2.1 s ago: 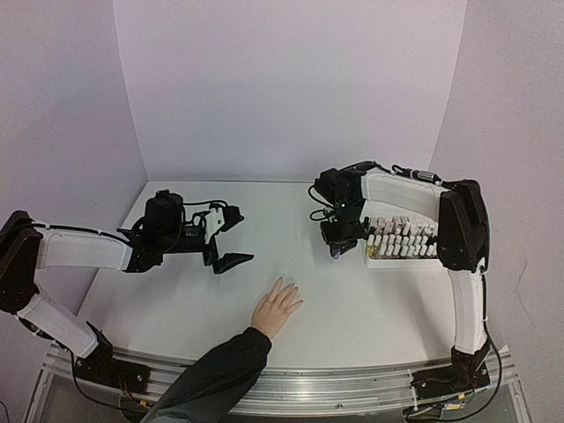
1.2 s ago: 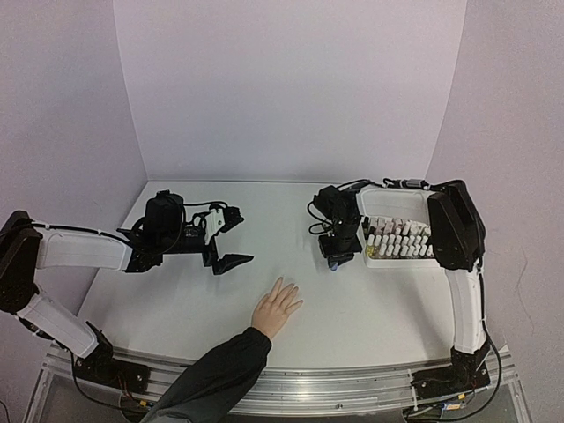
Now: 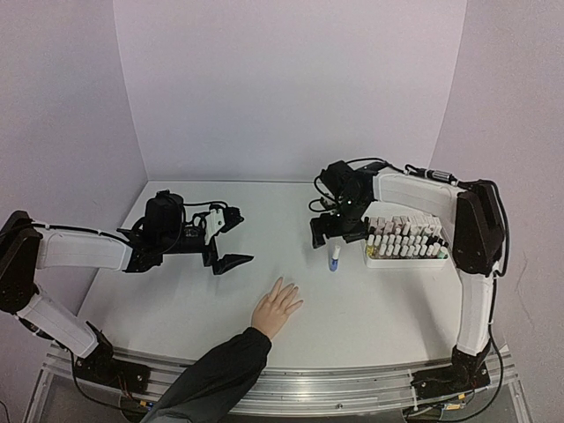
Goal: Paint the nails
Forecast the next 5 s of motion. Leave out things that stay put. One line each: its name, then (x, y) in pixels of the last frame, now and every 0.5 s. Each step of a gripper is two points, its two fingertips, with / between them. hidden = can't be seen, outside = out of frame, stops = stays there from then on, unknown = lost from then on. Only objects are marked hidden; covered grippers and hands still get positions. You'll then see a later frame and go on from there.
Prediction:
white polish cap with brush: (336, 254) (336, 254) (336, 254) (335, 252) (336, 248) (336, 243) (334, 240) (336, 244) (337, 246) (336, 243) (336, 238)
robot's right gripper: (315, 246)/(346, 241) (329, 245)/(349, 243) (331, 252)/(343, 251) (336, 249)/(339, 249) (336, 242)/(339, 242) (337, 239)/(340, 239) (336, 234)/(339, 233) (337, 240)/(340, 240) stops

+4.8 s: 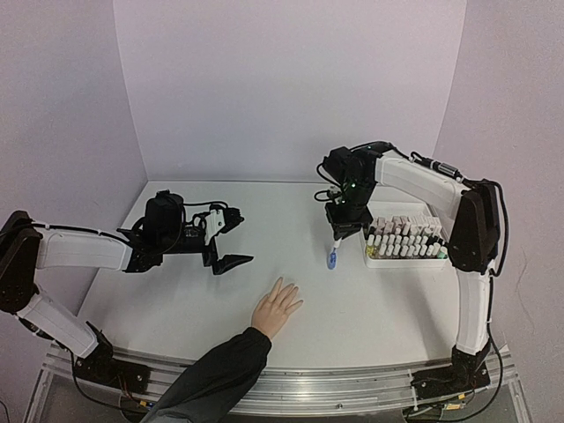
white polish cap with brush: (337, 243) (335, 227) (333, 212) (326, 210) (322, 211) (321, 217) (321, 224) (315, 229) (297, 239) (290, 252) (292, 259)
robot's left gripper: (243, 220)/(251, 258) (241, 238)/(251, 268) (247, 288)/(259, 319) (244, 309)/(267, 336) (239, 330)/(264, 354) (243, 341)/(262, 358) (250, 344)/(263, 355) (237, 342)/(250, 353) stops
robot's right gripper: (338, 237)/(341, 237) (339, 237)/(343, 237) (336, 205)/(340, 205) (329, 200)/(332, 200) (325, 200)/(328, 200) (323, 202)/(326, 202) (325, 210)/(328, 210) (327, 222)/(329, 223) (309, 232)/(311, 232) (298, 243)/(299, 243) (300, 252)/(301, 251)

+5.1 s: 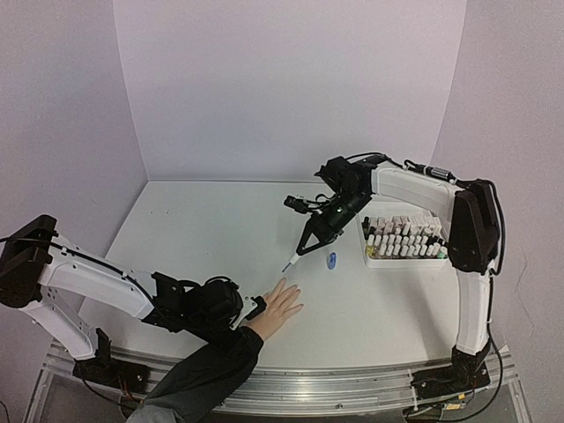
white polish cap with brush: (293, 261) (294, 266) (300, 262) (304, 266) (306, 269) (307, 269) (308, 270) (308, 271) (312, 271) (317, 269) (316, 264)
mannequin hand: (273, 311) (273, 311) (278, 313) (283, 315) stops
robot's right gripper: (300, 252)/(302, 252) (301, 258)/(303, 258) (307, 253)/(308, 252) (311, 255)/(313, 255) (314, 260)/(315, 260) (314, 261)/(316, 261) (315, 261)/(316, 261) (314, 263)/(316, 262) (316, 263)/(318, 263) (320, 262)/(322, 261) (325, 251)/(326, 251)

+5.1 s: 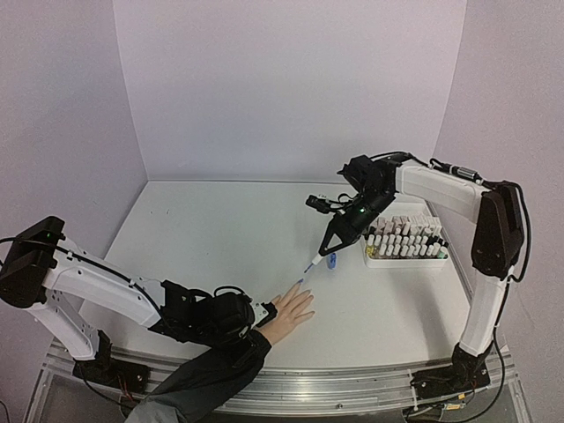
white polish cap with brush: (315, 262) (310, 272) (308, 270) (308, 270) (308, 270) (312, 270) (315, 269) (310, 266) (308, 271) stops
robot's right gripper: (322, 253)/(323, 253) (316, 264)/(317, 264) (315, 262)/(316, 262) (314, 262)/(316, 261) (314, 263)/(316, 262) (316, 263)/(318, 262) (323, 261)/(324, 260) (317, 258)/(318, 257) (315, 264)/(316, 263) stops

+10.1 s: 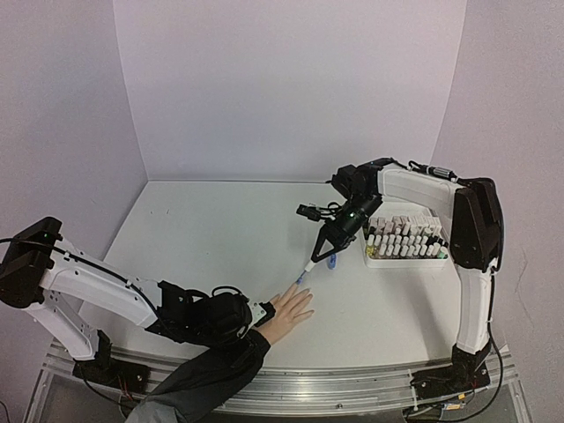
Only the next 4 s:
white polish cap with brush: (308, 268) (308, 269) (308, 270) (309, 271) (310, 272) (314, 269) (322, 257) (328, 246) (338, 235)
robot's right gripper: (314, 260)/(316, 259) (314, 260)/(316, 260) (314, 262)/(315, 261) (313, 261)/(315, 261) (315, 262)/(316, 261) (321, 261)/(322, 260) (327, 248)/(328, 247) (337, 235)/(339, 234) (342, 227)/(345, 226)

